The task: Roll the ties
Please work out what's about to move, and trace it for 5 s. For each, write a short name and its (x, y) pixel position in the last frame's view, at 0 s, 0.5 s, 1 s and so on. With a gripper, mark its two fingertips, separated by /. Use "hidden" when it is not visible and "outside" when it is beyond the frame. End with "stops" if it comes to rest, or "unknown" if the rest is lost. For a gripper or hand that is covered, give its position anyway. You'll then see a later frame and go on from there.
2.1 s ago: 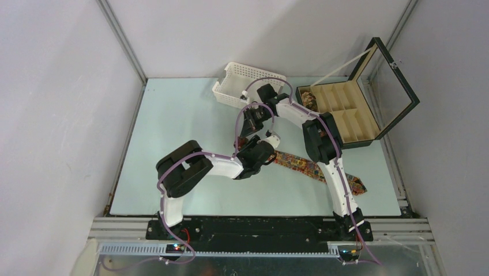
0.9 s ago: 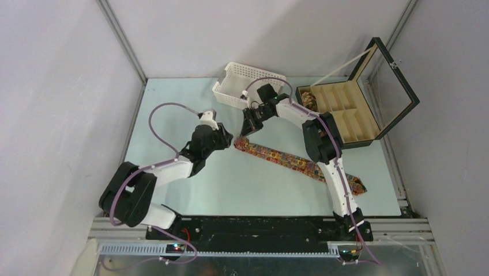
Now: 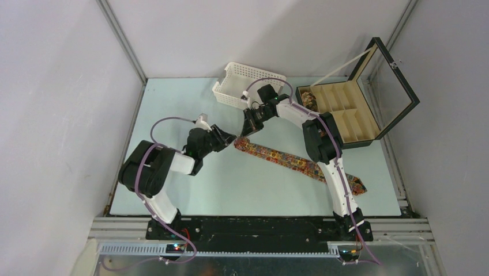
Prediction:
robot's left gripper: (232, 138)/(235, 136) (232, 140)/(235, 138) (226, 145)/(229, 142) (233, 146)/(236, 140) (237, 147)/(239, 142) (230, 145)/(233, 141) (229, 139)/(234, 135) (232, 140)/(236, 136) stops

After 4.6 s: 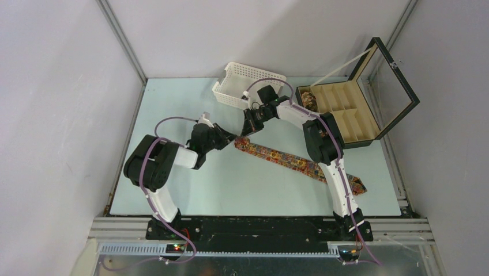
robot's left gripper: (236, 137)/(236, 136) (233, 139)/(236, 137) (229, 139)/(230, 139) (238, 146)/(240, 144) (239, 146)/(242, 144) (239, 146)/(242, 143) (240, 143)/(242, 140) (241, 143)/(241, 142) (240, 142)/(240, 142) (236, 143)/(236, 143) (232, 142)/(232, 142)
robot's right gripper: (241, 137)/(241, 137) (241, 137)/(241, 137) (241, 137)/(241, 137) (241, 136)/(241, 136) (241, 136)/(241, 136) (241, 136)/(241, 136) (241, 136)/(241, 136) (241, 136)/(241, 136) (240, 134)/(245, 133) (250, 120)/(257, 120) (251, 127)/(258, 127)

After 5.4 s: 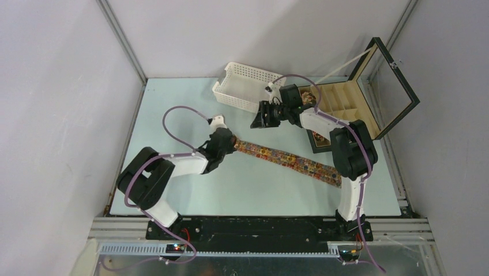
robot's left gripper: (231, 142)/(231, 142) (234, 142)/(234, 142) (236, 145)/(236, 145) (238, 146)/(238, 146) (241, 148)/(241, 148) (245, 150)/(245, 150) stops
robot's right gripper: (251, 126)/(258, 126) (251, 126)/(258, 126) (251, 126)/(258, 126) (251, 126)/(258, 126) (252, 125)/(259, 124) (250, 123)/(258, 123) (242, 127)/(251, 126) (239, 131)/(248, 130) (238, 137)/(245, 136) stops

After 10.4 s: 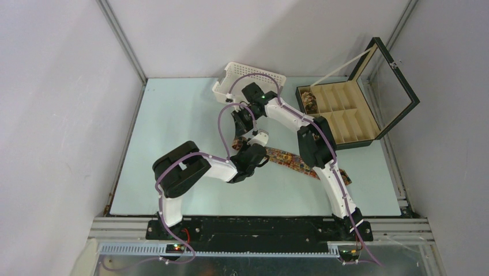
robot's left gripper: (245, 147)/(245, 147) (240, 146)/(246, 148) (242, 148)/(248, 151) (236, 148)/(244, 151) (222, 139)/(230, 138) (219, 141)/(227, 138) (227, 145)/(231, 141) (233, 147)/(235, 142) (234, 145)/(235, 138) (235, 146)/(236, 139) (237, 140)/(237, 135)

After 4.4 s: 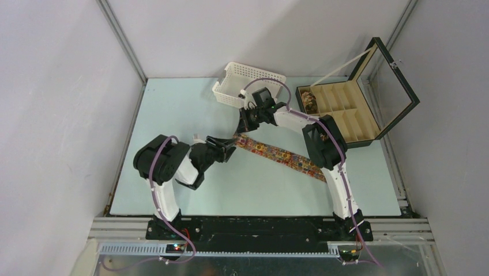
robot's left gripper: (235, 146)/(236, 139) (236, 141)/(237, 135) (237, 139)/(237, 139) (236, 139)/(236, 139) (234, 138)/(234, 138) (232, 136)/(232, 136) (235, 137)/(235, 137) (238, 139)/(238, 139) (244, 142)/(244, 142) (247, 145)/(247, 145) (251, 146)/(251, 146)
robot's right gripper: (237, 133)/(237, 133) (237, 133)/(237, 133) (237, 133)/(237, 133) (236, 130)/(241, 128) (245, 118)/(251, 116) (249, 126)/(255, 124) stops

